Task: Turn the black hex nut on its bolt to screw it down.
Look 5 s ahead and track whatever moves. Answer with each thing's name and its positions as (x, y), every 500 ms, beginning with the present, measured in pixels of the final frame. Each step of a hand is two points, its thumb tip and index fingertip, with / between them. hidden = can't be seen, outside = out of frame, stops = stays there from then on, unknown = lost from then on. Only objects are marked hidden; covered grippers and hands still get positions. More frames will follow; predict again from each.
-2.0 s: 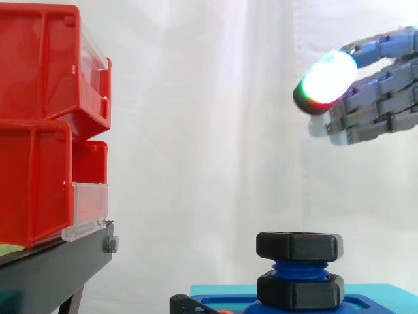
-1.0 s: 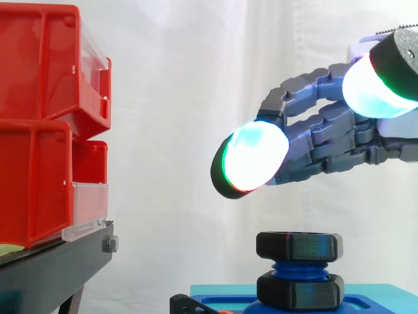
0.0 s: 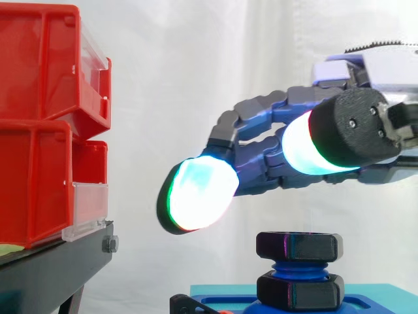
robot hand with glowing fingertips: (291, 156)/(183, 224) (299, 174)/(200, 240) (307, 193)/(218, 257) (313, 203)/(230, 264) (315, 202)/(235, 258) (318, 200)/(240, 252) (309, 194)/(232, 250) (294, 184)/(215, 249) (288, 183)/(204, 258) (298, 193)/(209, 274) (313, 179)/(220, 265)

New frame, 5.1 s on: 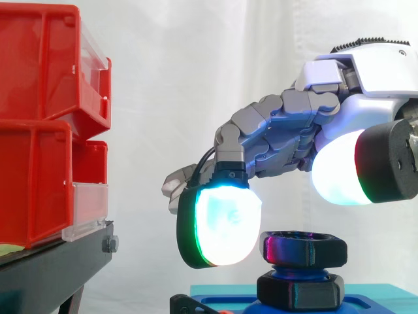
robot hand with glowing fingertips: (317, 175)/(222, 262) (318, 182)/(230, 262) (320, 186)/(233, 260) (322, 188)/(234, 256) (321, 187)/(237, 249) (312, 169)/(231, 228) (299, 129)/(204, 200) (310, 128)/(197, 220) (315, 171)/(215, 254) (312, 182)/(225, 261) (313, 179)/(232, 259)

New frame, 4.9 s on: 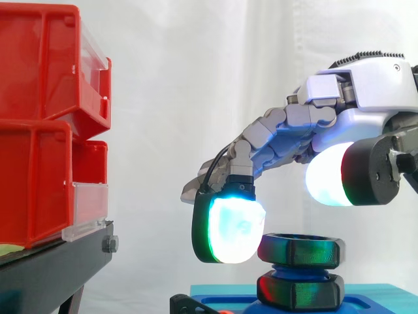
robot hand with glowing fingertips: (310, 178)/(230, 260) (323, 184)/(241, 257) (319, 175)/(246, 237) (294, 138)/(212, 207) (307, 154)/(212, 239) (324, 188)/(224, 273) (327, 207)/(229, 287) (326, 205)/(231, 280) (327, 203)/(229, 273) (326, 200)/(235, 262) (320, 186)/(235, 247)

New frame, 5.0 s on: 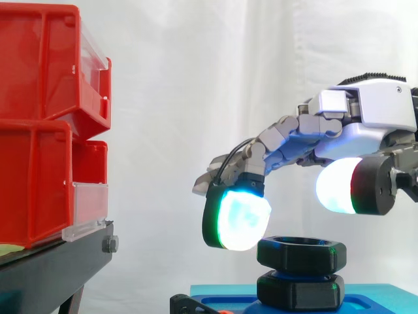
robot hand with glowing fingertips: (320, 186)/(235, 247) (311, 168)/(218, 237) (306, 157)/(204, 236) (310, 159)/(206, 244) (318, 169)/(219, 256) (327, 180)/(229, 270) (332, 185)/(233, 273) (336, 188)/(238, 277) (345, 192)/(247, 279) (357, 195)/(249, 275) (359, 194)/(243, 260)

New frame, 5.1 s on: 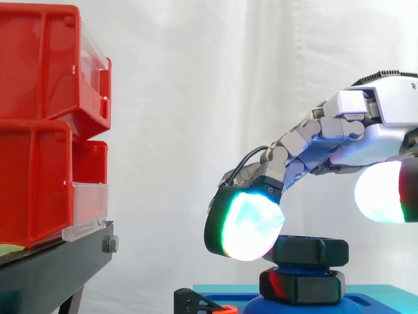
robot hand with glowing fingertips: (359, 193)/(242, 257) (353, 188)/(240, 246) (339, 164)/(254, 226) (317, 118)/(241, 188) (313, 120)/(219, 208) (308, 130)/(205, 219) (304, 159)/(200, 239) (308, 185)/(210, 258) (309, 187)/(212, 259) (294, 232)/(194, 300) (288, 209)/(192, 277)

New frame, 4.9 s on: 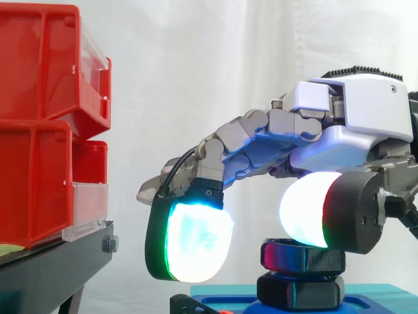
robot hand with glowing fingertips: (285, 210)/(187, 278) (301, 206)/(210, 275) (307, 205)/(217, 274) (312, 204)/(223, 273) (315, 199)/(230, 263) (315, 196)/(237, 254) (317, 190)/(243, 243) (297, 175)/(212, 236) (292, 183)/(194, 256) (305, 207)/(208, 281) (308, 212)/(212, 285)

